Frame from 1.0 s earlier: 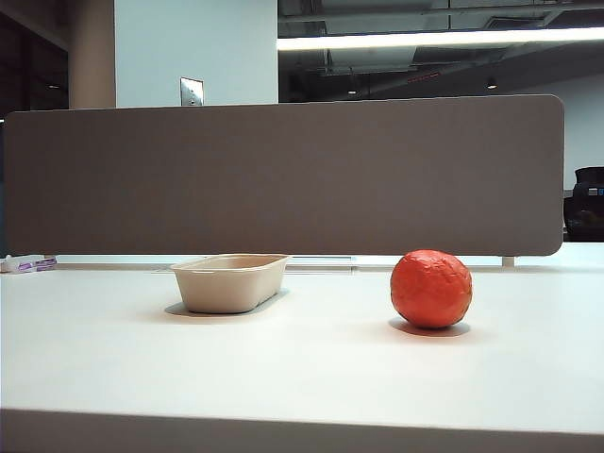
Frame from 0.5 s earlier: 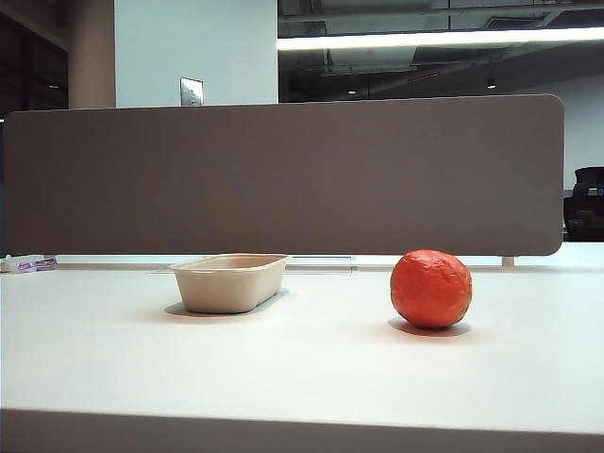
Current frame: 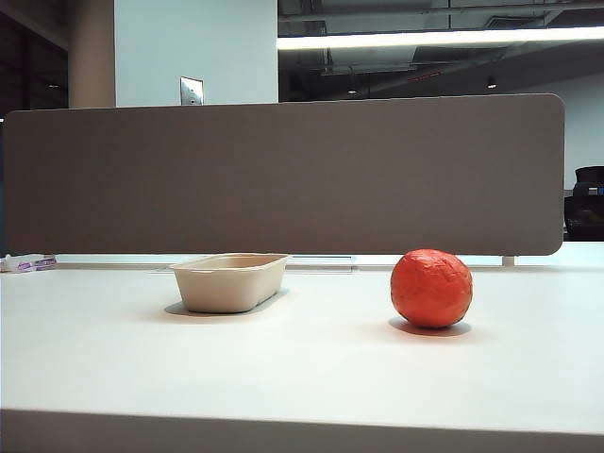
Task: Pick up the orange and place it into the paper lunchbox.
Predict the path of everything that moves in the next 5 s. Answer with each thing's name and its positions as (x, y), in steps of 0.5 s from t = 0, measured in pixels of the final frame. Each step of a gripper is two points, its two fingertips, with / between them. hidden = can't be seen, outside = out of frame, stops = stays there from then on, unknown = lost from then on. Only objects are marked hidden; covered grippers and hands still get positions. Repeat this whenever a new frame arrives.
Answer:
orange: (431, 289) (431, 289) (431, 289) (432, 289) (433, 287) (413, 242) (296, 165) (226, 264) (219, 273) stops
robot's right gripper: outside outside outside (371, 191)/(426, 199) (390, 305)/(450, 302) (387, 261)/(430, 261) (233, 186)/(269, 191) (188, 258)/(227, 258) (245, 177)/(246, 177) (388, 23)/(388, 23) outside

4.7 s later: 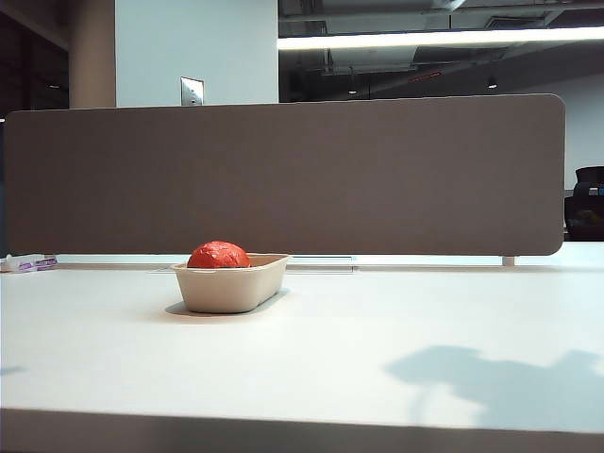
robot's left gripper: outside (25, 9)/(25, 9) (4, 71)/(4, 71) outside outside outside outside outside stops
robot's right gripper: outside outside (585, 10)/(585, 10) outside outside outside outside outside outside outside outside

